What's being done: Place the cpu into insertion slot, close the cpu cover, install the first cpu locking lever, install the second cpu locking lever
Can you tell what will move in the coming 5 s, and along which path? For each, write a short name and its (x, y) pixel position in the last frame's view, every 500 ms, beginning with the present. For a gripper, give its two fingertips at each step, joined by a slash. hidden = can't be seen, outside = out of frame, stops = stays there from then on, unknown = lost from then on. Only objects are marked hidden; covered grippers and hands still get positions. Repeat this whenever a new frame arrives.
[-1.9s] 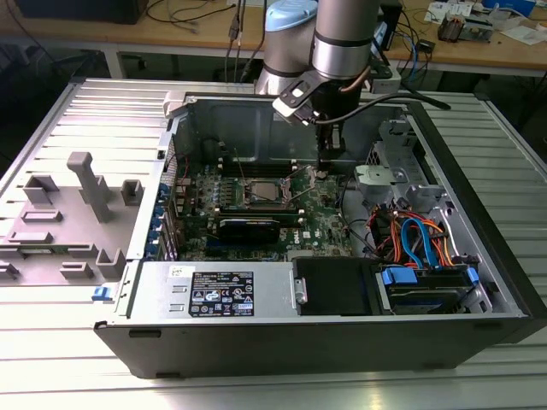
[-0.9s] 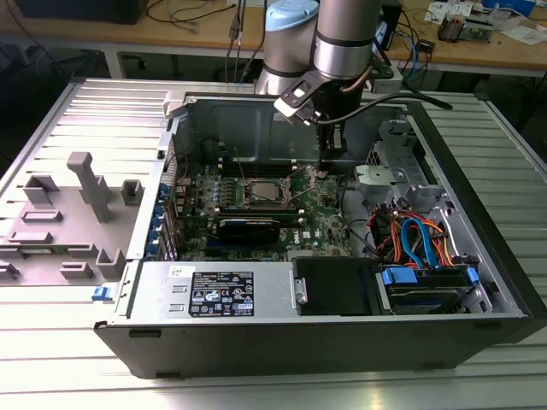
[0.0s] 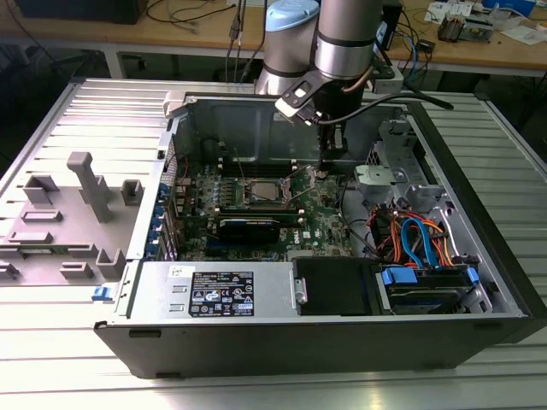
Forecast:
gripper: (324, 169)/(324, 169) (325, 170)/(325, 170) (325, 172)/(325, 172) (325, 174)/(325, 173) (324, 176)/(324, 176) (322, 177)/(322, 177) (319, 177)/(319, 177) (318, 177)/(318, 177) stops

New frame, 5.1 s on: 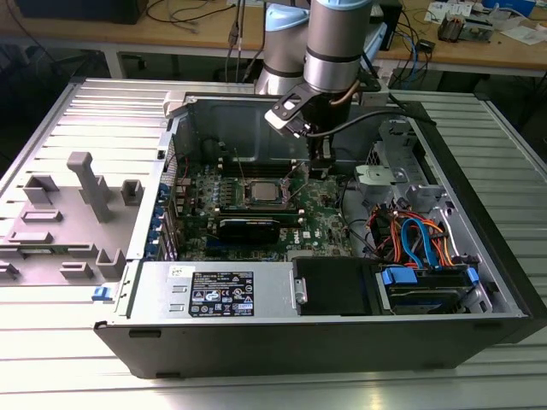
metal CPU socket cover: (296, 181) (295, 181) (294, 180) (293, 180) (292, 179) (290, 178) (289, 178) (285, 179) (280, 182) (275, 184) (270, 187)
gripper: (314, 177)/(314, 177) (311, 177)/(311, 177) (308, 177)/(308, 177) (307, 177)/(307, 177) (305, 177)/(305, 177) (302, 177)/(302, 177) (299, 177)/(299, 177) (295, 177)/(295, 177) (289, 177)/(289, 177) stops

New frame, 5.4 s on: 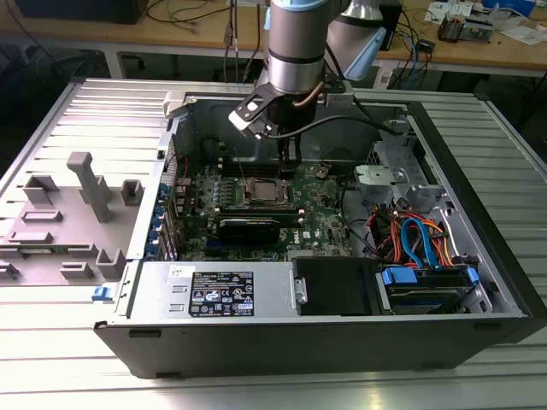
gripper: (285, 178)/(285, 178) (280, 178)/(280, 178) (275, 179)/(275, 179) (275, 179)/(275, 179) (275, 179)/(275, 179) (275, 179)/(275, 179) (270, 179)/(270, 179) (264, 180)/(264, 180) (258, 183)/(258, 183) (256, 186)/(256, 185) (254, 189)/(254, 189)

